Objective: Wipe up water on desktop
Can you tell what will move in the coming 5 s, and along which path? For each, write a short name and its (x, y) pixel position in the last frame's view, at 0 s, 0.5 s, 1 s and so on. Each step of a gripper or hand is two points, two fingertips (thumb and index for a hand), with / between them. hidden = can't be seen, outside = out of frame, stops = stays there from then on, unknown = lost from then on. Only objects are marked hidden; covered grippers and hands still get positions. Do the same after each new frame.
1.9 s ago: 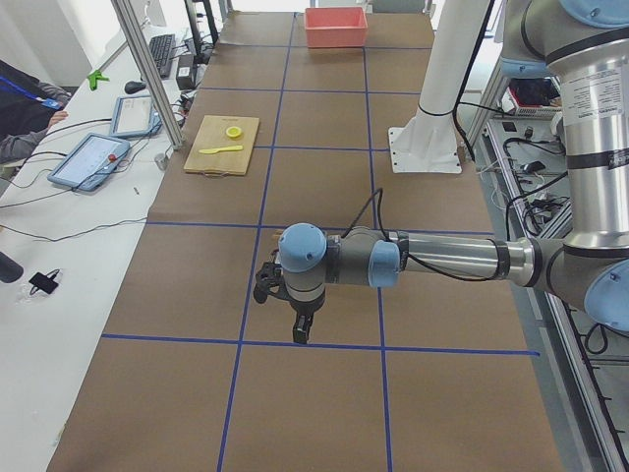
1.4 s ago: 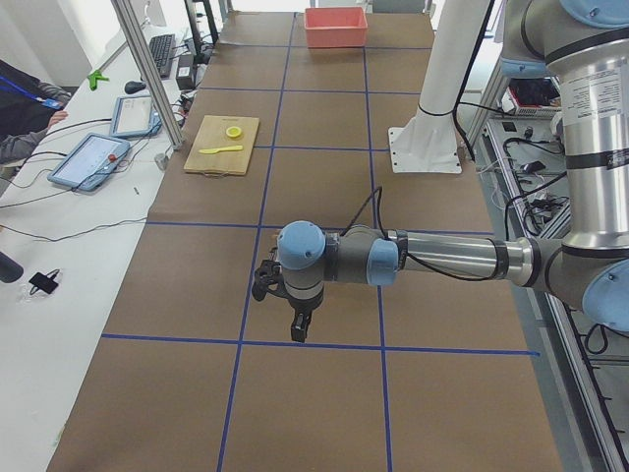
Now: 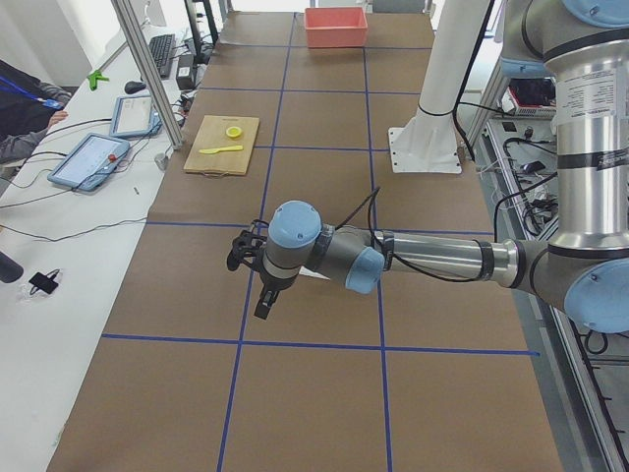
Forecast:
dark grey cloth: hidden hidden (309, 251) (308, 251) (308, 250) (308, 250) (305, 247) (302, 244) (290, 213) (274, 174) (263, 141)
robot's left gripper: (262, 311)/(277, 279) (255, 293)/(271, 263) (273, 269)/(283, 240) (288, 254)/(297, 228) (295, 247)/(300, 229) (297, 242)/(298, 237) (296, 241)/(297, 239) (294, 235)/(295, 234) (284, 211)/(284, 210) (268, 169)/(267, 168) (260, 132)/(260, 131)
robot's right gripper: outside outside (312, 0)/outside (312, 0)/outside (313, 1)/outside (313, 1)/outside (313, 1)/outside (312, 0)/outside outside (299, 16)/(289, 9) (294, 40)/(280, 34)

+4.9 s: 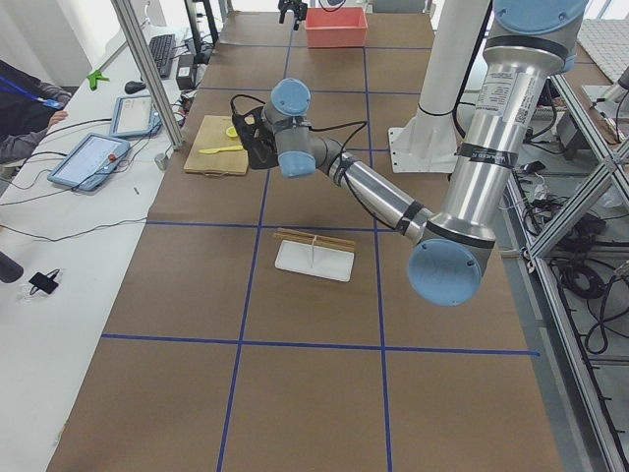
dark grey cloth: (262, 147) (266, 126) (270, 110) (275, 103) (284, 94) (295, 85) (295, 85) (296, 85) (293, 82) (288, 78) (283, 74)
robot's left gripper: (261, 140)/(260, 139) (264, 116)/(264, 115) (269, 100)/(268, 99) (272, 94)/(272, 94) (284, 83)/(284, 82) (295, 76)/(295, 75) (297, 76)/(296, 75) (297, 78)/(296, 77) (299, 99)/(292, 84) (297, 149)/(294, 123) (285, 194)/(290, 170)
robot's right gripper: (296, 33)/(282, 26) (293, 64)/(278, 55) (300, 84)/(284, 72) (311, 98)/(294, 85) (315, 102)/(299, 89) (315, 103)/(299, 90) (307, 100)/(303, 97) (303, 97)/(303, 97) (291, 84)/(291, 84) (278, 71)/(278, 70) (269, 62)/(269, 61)

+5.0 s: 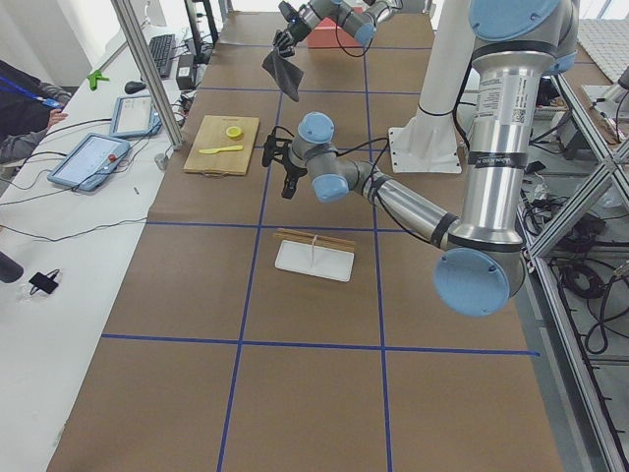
dark grey cloth: (283, 74) (279, 74) (280, 72) (285, 68) (290, 65) (295, 64) (297, 77) (298, 103) (307, 104) (314, 92) (321, 80)
robot's left gripper: (285, 194)/(290, 170) (273, 240)/(284, 216) (273, 291)/(286, 264) (283, 341)/(295, 307) (287, 349)/(297, 313) stops
robot's right gripper: (269, 62)/(269, 61) (265, 59)/(265, 59) (263, 58)/(263, 58) (269, 51)/(269, 51) (294, 48)/(294, 48) (305, 44)/(304, 44) (296, 69)/(296, 68) (303, 101)/(303, 101) (317, 97)/(317, 96) (333, 71)/(333, 70) (338, 49)/(338, 48)

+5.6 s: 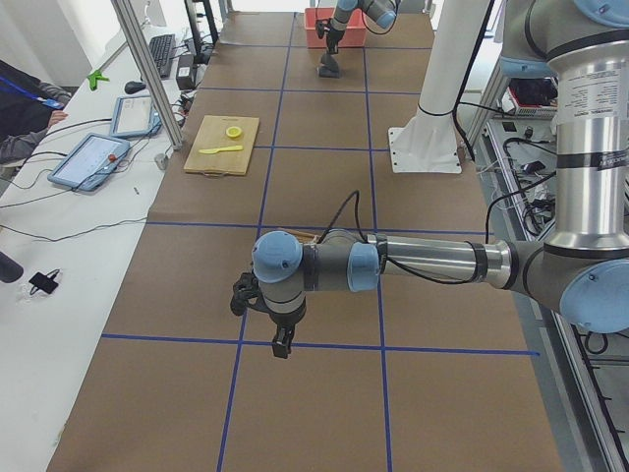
dark grey cloth: (328, 66) (332, 79) (335, 93) (339, 106) (342, 85) (341, 77) (338, 71) (332, 81) (325, 93) (318, 71) (311, 34)
person's hand: (62, 111)/(67, 115) (61, 111)/(66, 115) (61, 110)/(66, 115) (60, 110)/(65, 115) (34, 89)/(40, 87) outside outside outside outside outside outside
robot's left gripper: (287, 350)/(297, 314) (287, 351)/(297, 315) (287, 351)/(297, 315) (288, 351)/(298, 315) (287, 350)/(297, 315) (287, 350)/(297, 314) (287, 350)/(297, 315) (287, 351)/(297, 315) (291, 352)/(300, 316) (298, 355)/(305, 319) (300, 356)/(307, 319)
robot's right gripper: (330, 58)/(330, 57) (331, 91)/(331, 91) (340, 106)/(340, 106) (345, 94)/(345, 94) (348, 66)/(348, 66) (345, 46)/(345, 46) (337, 59)/(337, 58) (339, 91)/(339, 91) (334, 91)/(334, 90) (311, 53)/(311, 53) (304, 11)/(303, 11)

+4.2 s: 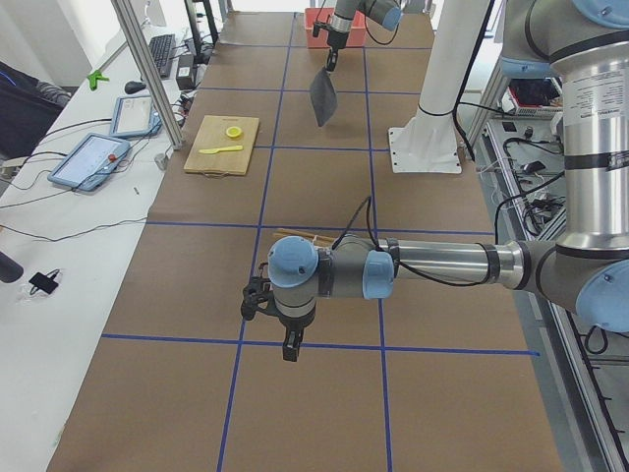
dark grey cloth: (322, 96) (316, 59) (309, 21) (325, 8) (345, 3) (345, 6) (345, 9) (341, 19) (338, 25) stops
robot's right gripper: (327, 80)/(327, 80) (305, 38)/(305, 38) outside outside outside outside outside outside outside (326, 8)/(327, 0) (326, 10)/(325, 0)

